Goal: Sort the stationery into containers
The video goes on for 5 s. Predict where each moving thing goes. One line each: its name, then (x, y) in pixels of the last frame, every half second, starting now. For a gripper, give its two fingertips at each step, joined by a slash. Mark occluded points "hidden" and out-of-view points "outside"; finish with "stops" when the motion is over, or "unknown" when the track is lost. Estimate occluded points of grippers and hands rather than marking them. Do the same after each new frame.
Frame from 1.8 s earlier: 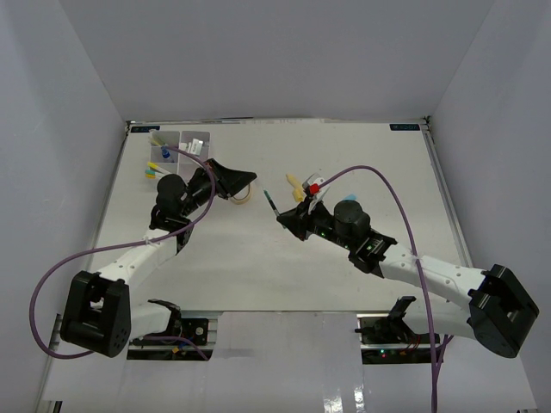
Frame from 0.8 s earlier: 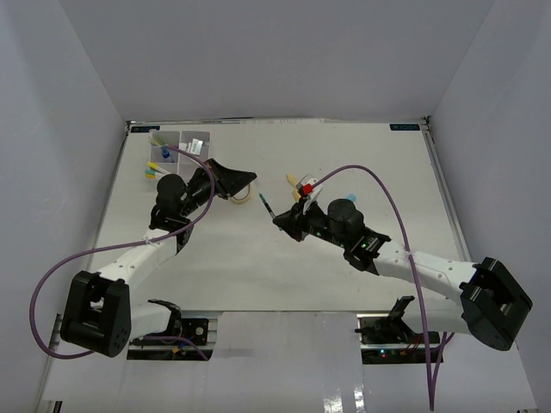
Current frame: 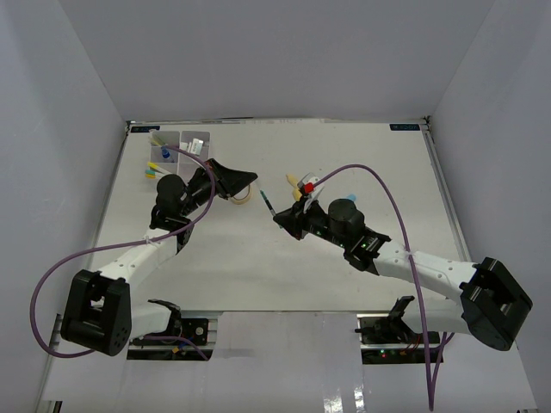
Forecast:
green pen: (270, 209) (271, 207) (271, 207) (270, 206) (269, 204) (271, 203) (274, 203) (278, 205) (279, 210) (280, 214) (281, 215)
clear pen cap: (258, 182) (259, 183) (259, 183) (259, 183) (260, 183) (264, 183) (270, 183) (274, 184) (273, 189) (273, 195) (274, 196)
robot's left gripper: (255, 174)/(256, 174) (255, 175)/(256, 175) (256, 175)/(256, 175) (256, 176)/(257, 176) (259, 176)/(259, 177) (262, 176)/(263, 176) (272, 176)/(273, 177) (274, 179)/(275, 180) (273, 186)/(274, 187) (273, 193)/(275, 193) (274, 192)/(276, 193)

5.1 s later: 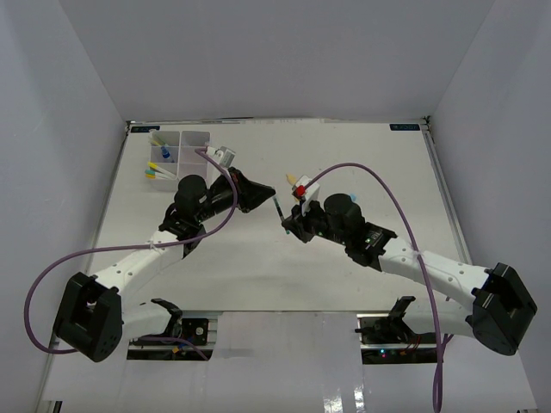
green pen: (281, 215) (281, 213) (283, 209) (283, 205) (282, 200) (288, 211) (297, 226) stops
clear pen cap: (274, 196) (274, 195) (277, 190) (275, 187) (268, 184) (287, 207) (313, 234) (314, 231) stops
robot's left gripper: (274, 193)/(276, 194) (274, 193)/(276, 194) (275, 189)/(277, 190) (279, 185)/(281, 186) (276, 186)/(279, 188) (273, 193)/(282, 196) (268, 205)/(277, 209) (272, 207)/(288, 219) (292, 204)/(301, 223) (295, 215)/(300, 230) (304, 220)/(307, 232)
robot's right gripper: (282, 220)/(283, 219) (283, 218)/(284, 217) (283, 216)/(284, 215) (285, 214)/(286, 213) (283, 210)/(284, 209) (283, 189)/(283, 189) (296, 194)/(297, 193) (316, 215)/(343, 207) (339, 222)/(365, 221) (339, 228)/(364, 226) (338, 230)/(364, 229)

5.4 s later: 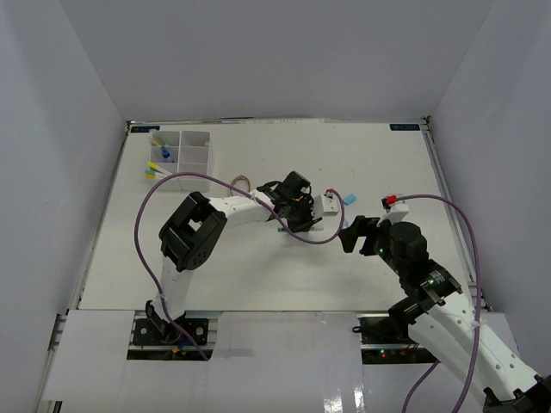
green pen: (298, 230) (278, 209) (249, 177) (210, 147) (191, 135) (192, 135) (196, 135) (199, 135) (198, 138) stops
clear pen cap: (317, 229) (294, 201) (260, 160) (213, 126) (191, 114) (191, 115) (195, 116) (199, 116) (199, 119) (198, 122) (197, 125)
robot's left gripper: (308, 227)/(308, 231) (300, 233)/(300, 235) (261, 173)/(263, 174) (203, 124)/(204, 124) (190, 128)/(192, 128) (192, 121)/(194, 122) (194, 114)/(196, 114) (198, 126)/(199, 127) (198, 128)/(200, 129) (198, 131)/(200, 132) (198, 134)/(200, 135)
robot's right gripper: (339, 231)/(364, 230) (339, 231)/(364, 229) (337, 233)/(361, 228) (325, 240)/(347, 231) (318, 245)/(338, 233) (314, 249)/(333, 237) (313, 251)/(331, 238) stops

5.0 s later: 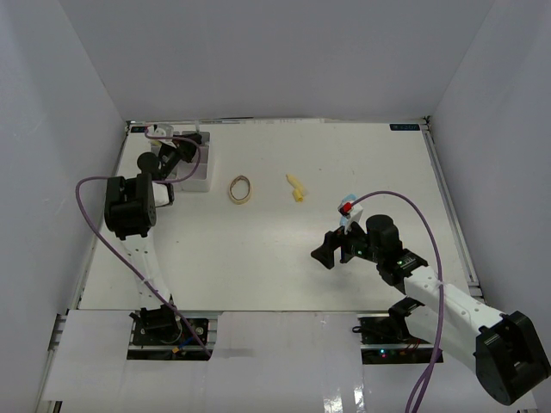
clear pen cap: (197, 126) (198, 133) (200, 140) hidden (200, 140) (200, 140) (200, 140) hidden hidden hidden hidden
beige tape roll: (240, 189) (240, 189) (240, 189) (240, 189) (240, 189) (240, 189) (239, 188) (232, 175) (221, 161) hidden hidden
robot's left gripper: (198, 134)/(200, 135) (195, 133)/(202, 136) (187, 113)/(195, 118) (224, 144)/(232, 146) (228, 192)/(238, 190) (223, 197)/(234, 192) (226, 199)/(236, 194) (233, 197)/(235, 196) (205, 161)/(207, 161) (179, 140)/(181, 141) (210, 167)/(212, 169)
robot's right gripper: (311, 252)/(329, 239) (312, 251)/(329, 238) (313, 248)/(330, 234) (318, 251)/(336, 239) (319, 253)/(339, 244) (319, 254)/(339, 245) (319, 256)/(339, 247) (320, 257)/(339, 248) (320, 258)/(339, 248) (320, 258)/(339, 249) (311, 245)/(328, 235)

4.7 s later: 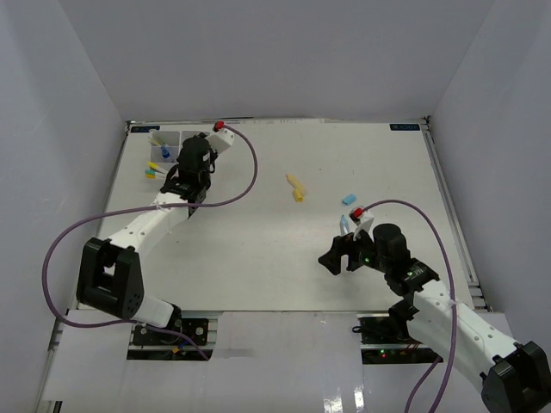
beige tape roll: hidden (247, 198) (249, 202) (248, 202) (248, 201) (252, 202) (272, 198) (286, 196) (285, 201) (285, 202) (278, 188)
robot's left gripper: (189, 146)/(191, 148) (231, 180)/(232, 182) (241, 191)/(242, 193) (240, 192)/(241, 194) (239, 190)/(240, 192) (233, 182)/(246, 200) (243, 182)/(257, 202) (260, 186)/(266, 209) (268, 185)/(271, 204) (271, 194)/(272, 200) (268, 189)/(269, 193)
robot's right gripper: (319, 259)/(338, 249) (298, 217)/(313, 205) (265, 196)/(280, 187) (254, 201)/(267, 194) (254, 204)/(262, 201) (260, 205)/(262, 204) (288, 202)/(290, 200) (298, 205)/(298, 201) (297, 206)/(296, 202) (296, 205)/(296, 201) (297, 215)/(297, 194)

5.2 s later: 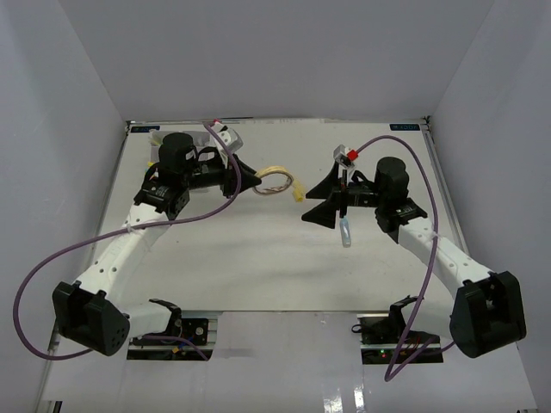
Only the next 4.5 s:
beige tape roll: (273, 180) (220, 153) (196, 150) (195, 148) (194, 155) (193, 157) (193, 159) (193, 160) (193, 160) hidden
robot's left gripper: (259, 176)/(261, 179) (217, 149)/(220, 153) (196, 143)/(199, 147) (190, 138)/(192, 142) (194, 147)/(195, 151) (194, 141)/(198, 154) (194, 125)/(207, 148) (181, 111)/(212, 121) (200, 167)/(226, 166) (205, 179)/(231, 179)
robot's right gripper: (301, 215)/(305, 195) (311, 225)/(321, 206) (310, 229)/(321, 213) (309, 230)/(321, 215) (309, 231)/(321, 216) (309, 232)/(320, 218) (310, 231)/(322, 218) (330, 214)/(352, 209) (336, 226)/(363, 225) (336, 218)/(358, 220)

